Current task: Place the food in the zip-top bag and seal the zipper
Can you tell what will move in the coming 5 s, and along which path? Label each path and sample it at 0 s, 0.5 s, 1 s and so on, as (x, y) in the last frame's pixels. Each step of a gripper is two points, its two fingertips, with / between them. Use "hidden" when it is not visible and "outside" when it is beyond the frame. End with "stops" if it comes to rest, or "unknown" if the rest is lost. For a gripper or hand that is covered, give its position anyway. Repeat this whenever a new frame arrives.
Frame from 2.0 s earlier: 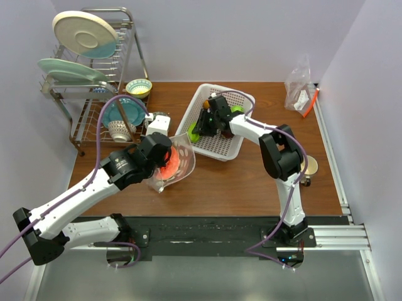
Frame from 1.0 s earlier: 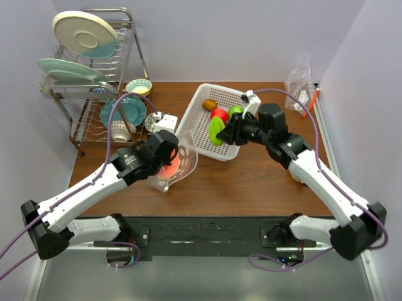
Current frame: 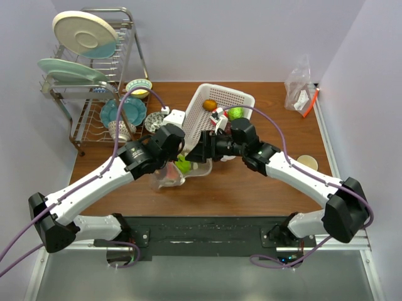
dark purple fruit: (228, 130) hidden hidden (228, 130) (227, 130) (221, 126) (214, 126) (197, 149) (185, 159) (176, 173) (175, 175)
robot's right gripper: (186, 158)/(196, 155) (203, 139)/(221, 132) (215, 134)/(235, 127) (217, 131)/(234, 123) (221, 137)/(235, 131) (215, 130)/(228, 125) (210, 132)/(223, 127) (192, 158)/(199, 153) (181, 158)/(192, 153) (192, 138)/(209, 134) (204, 118)/(224, 117)

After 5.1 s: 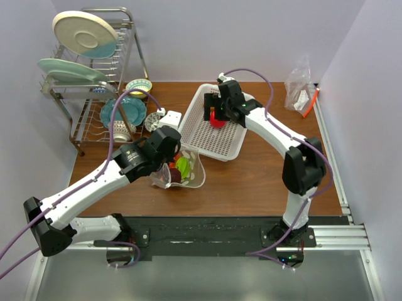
red apple: (217, 119) (217, 119) (219, 120) (220, 114) (213, 143) (202, 163) (195, 164) (195, 171) (192, 176) (190, 178) (190, 179)
robot's left gripper: (169, 148)/(169, 148) (169, 148)/(169, 148) (169, 149)/(169, 149) (169, 149)/(169, 149) (171, 150)/(171, 150) (174, 147)/(174, 147) (178, 147)/(178, 147) (177, 146)/(177, 146) (174, 149)/(174, 149) stops
robot's right gripper: (205, 116)/(225, 115) (208, 118)/(227, 116) (212, 122)/(227, 120) (212, 116)/(229, 114) (211, 152)/(221, 148) (198, 172)/(204, 166) (188, 166)/(199, 159) (194, 155)/(208, 146) (212, 137)/(233, 131) (217, 123)/(239, 119) (225, 120)/(244, 115)

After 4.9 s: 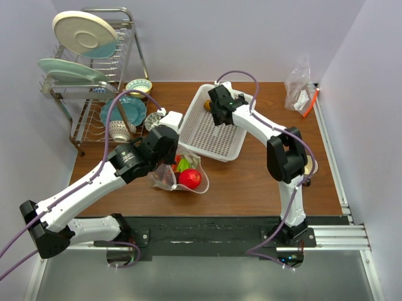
dark purple fruit: (177, 177) (177, 177) (178, 177) (178, 176) (178, 176) (178, 176) (178, 176) (176, 175) (172, 174) (170, 173) hidden
red apple: (190, 179) (189, 178) (190, 178) (191, 177) (191, 177) (191, 177) (192, 177) (195, 173) (199, 167) (200, 166) (197, 169)
round green fruit: hidden hidden hidden (230, 107) (224, 126) (212, 149) (197, 157) (191, 161) (185, 168) (181, 172) (177, 173)
robot's right gripper: (224, 120)/(243, 115) (226, 119)/(244, 113) (229, 116)/(241, 112) (224, 111)/(238, 108) (217, 130)/(231, 127) (207, 156)/(215, 154) (192, 164)/(198, 159) (189, 158)/(197, 153) (184, 160)/(197, 155) (192, 145)/(209, 138) (203, 122)/(224, 120)

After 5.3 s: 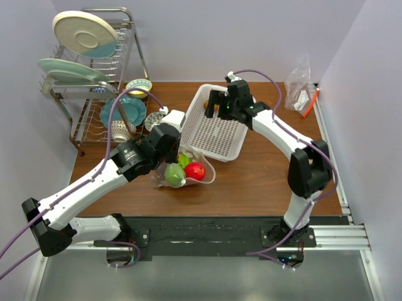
red apple: (195, 171) (194, 173) (192, 174) (191, 177) (190, 177) (190, 177) (190, 177) (189, 177) (189, 177) (192, 176) (200, 172)
round green fruit: (175, 174) (173, 175) (172, 177) (170, 178) (169, 179) (169, 179) (168, 179) (168, 179) (168, 179) (171, 179) (179, 179)
small orange-brown fruit: (211, 106) (211, 106) (211, 105) (211, 103) (211, 102) (211, 103) (211, 105) (212, 118) (212, 142) (209, 161) (201, 161)
robot's right gripper: (206, 113)/(225, 115) (207, 106)/(223, 113) (204, 100)/(216, 111) (208, 106)/(213, 110) (206, 93)/(218, 102) (207, 97)/(221, 105) (209, 101)/(216, 104) (207, 101)/(214, 103) (216, 135)/(222, 135) (207, 166)/(213, 161) (196, 171)/(202, 165)

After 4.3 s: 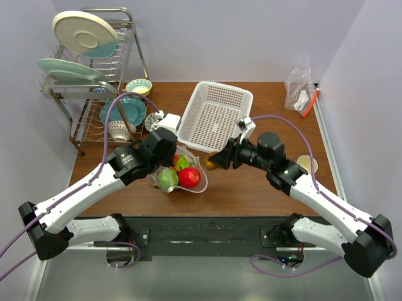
clear dotted zip-top bag: (179, 171) (184, 171) (188, 172) (193, 172) (192, 172) (192, 173) (192, 173) (195, 171) (201, 165) (203, 164) (204, 164)
green star fruit: (183, 165) hidden hidden (197, 165) (194, 163) (196, 166) (197, 166) (199, 165) hidden hidden hidden
red apple: (189, 177) (197, 174) (204, 170) (209, 167) (205, 173) (203, 180) (203, 179) (204, 175) (205, 169) (206, 166) (207, 164)
round green fruit: (168, 179) (176, 179) (184, 179) (189, 179) (185, 181) (182, 182) (182, 182) (183, 180) (188, 176) (190, 175) (192, 177)
small orange-brown fruit: (212, 161) (204, 161) (196, 161) hidden hidden (189, 166) (189, 165) (192, 164) (198, 161) stops
robot's left gripper: (171, 153)/(171, 153) (175, 154)/(175, 154) (180, 153)/(180, 153) (187, 152)/(187, 152) (188, 155)/(188, 155) (187, 155)/(187, 155) (187, 155)/(187, 155) (191, 156)/(191, 156) (175, 155)/(193, 166) (179, 177)/(192, 191) (185, 180)/(195, 191)
robot's right gripper: (210, 157)/(217, 154) (201, 171)/(207, 165) (191, 168)/(198, 161) (182, 159)/(198, 148) (199, 163)/(216, 150) (213, 173)/(231, 163) (217, 177)/(222, 175) (215, 167)/(215, 167) (216, 159)/(216, 159) (218, 156)/(218, 156) (221, 153)/(221, 153)

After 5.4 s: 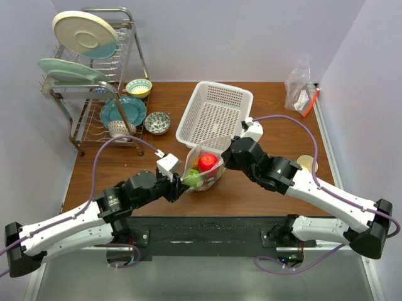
clear dotted zip-top bag: (206, 165) (220, 167) (222, 167) (222, 168) (222, 168) (221, 171) (219, 174) (218, 176) (217, 178) stops
red apple: (208, 163) (225, 164) (229, 163) (232, 164) (233, 163) (232, 166) (231, 168) hidden hidden (232, 177) (232, 177)
round green fruit: (193, 178) (209, 180) (211, 181) (212, 182) (212, 182) (212, 184) (210, 187) (207, 188) stops
small orange-brown fruit: (199, 164) (213, 165) (215, 166) (217, 166) (217, 166) (216, 170) (215, 172) hidden hidden hidden hidden
robot's left gripper: (184, 182)/(189, 185) (187, 183)/(187, 183) (186, 184)/(194, 193) (193, 182)/(199, 191) (201, 184)/(205, 191) (208, 182)/(208, 182) (206, 184)/(206, 184) (203, 186)/(203, 186) (203, 186)/(203, 186) (202, 186)/(202, 186) (200, 182)/(204, 189)
robot's right gripper: (223, 154)/(223, 154) (238, 156)/(238, 156) (239, 157)/(239, 157) (238, 158)/(238, 158) (237, 158)/(237, 158) (239, 156)/(241, 157) (215, 171)/(227, 154) (199, 187)/(198, 169) (199, 186)/(198, 176) (198, 185)/(197, 178) (198, 181)/(198, 181)

